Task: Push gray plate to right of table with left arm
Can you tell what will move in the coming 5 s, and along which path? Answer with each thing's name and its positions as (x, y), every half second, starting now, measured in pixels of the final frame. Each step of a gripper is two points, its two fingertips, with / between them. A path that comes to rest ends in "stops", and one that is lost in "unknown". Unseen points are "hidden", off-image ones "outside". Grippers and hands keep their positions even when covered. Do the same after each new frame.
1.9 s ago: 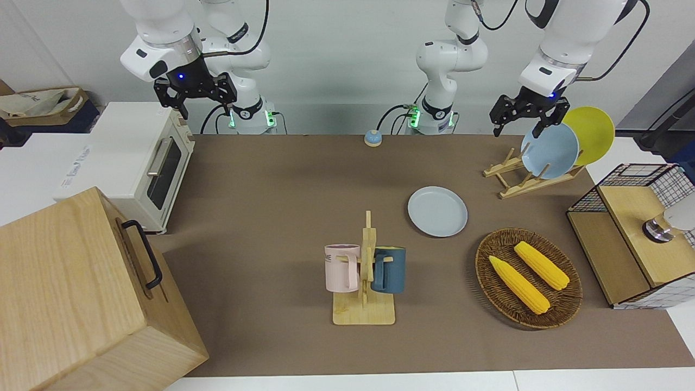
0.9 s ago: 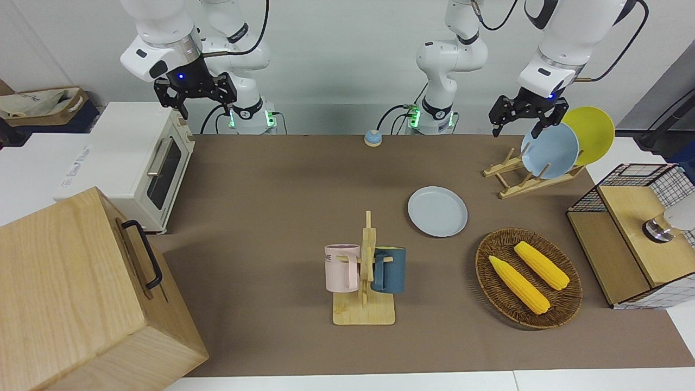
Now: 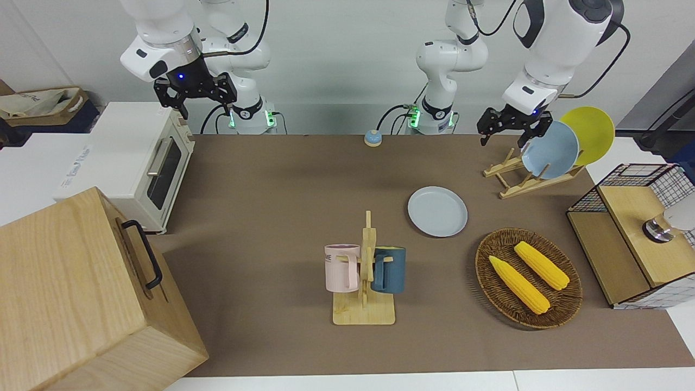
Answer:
robot's left gripper: (484, 143)/(518, 145) (479, 152)/(513, 154) (473, 164)/(505, 166) (469, 172)/(500, 174) (466, 180)/(496, 181) (462, 186)/(491, 187) (458, 195)/(486, 195) (454, 203)/(481, 203) (453, 206)/(479, 206) (452, 209)/(478, 208) (456, 212)/(471, 211)

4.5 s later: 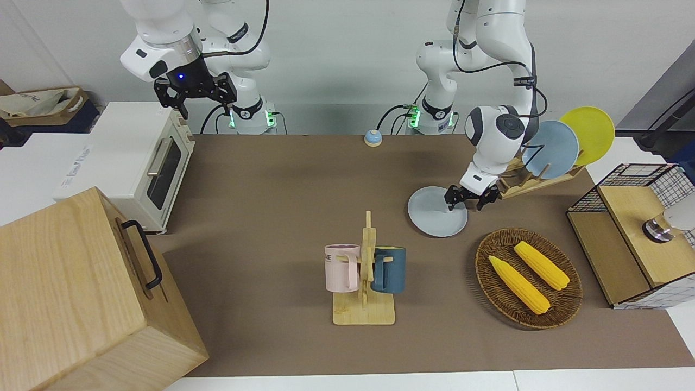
gray plate: (438, 211) (438, 211) (438, 211) (432, 211) (419, 212) (407, 211) (391, 210) (372, 207) (351, 206) (327, 204) (308, 202)
robot's left gripper: (451, 209)/(478, 208) (457, 212)/(471, 211) (463, 211)/(464, 211) (462, 211)/(462, 211) (444, 210)/(444, 210) (433, 210)/(433, 210) (419, 209)/(419, 209) (398, 206)/(398, 206) (376, 205)/(376, 204) (354, 202)/(354, 202) (335, 200)/(335, 200)

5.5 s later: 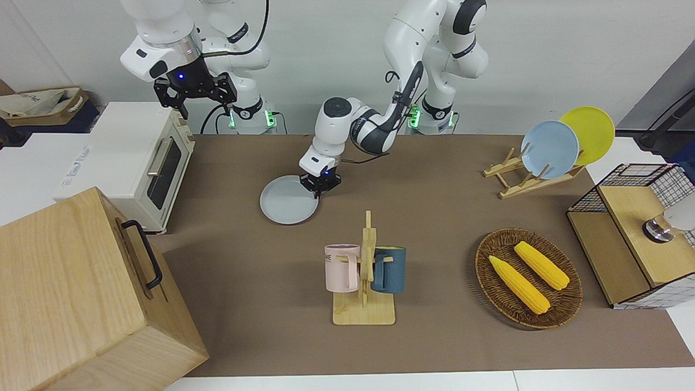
robot's left gripper: (316, 198)/(316, 198) (310, 198)/(310, 198) (303, 198)/(312, 198) (294, 198)/(320, 197) (298, 200)/(325, 199) (316, 201)/(343, 200) (342, 198)/(370, 198) (377, 189)/(407, 191) (412, 182)/(443, 186) (443, 172)/(474, 176) (476, 150)/(510, 154)

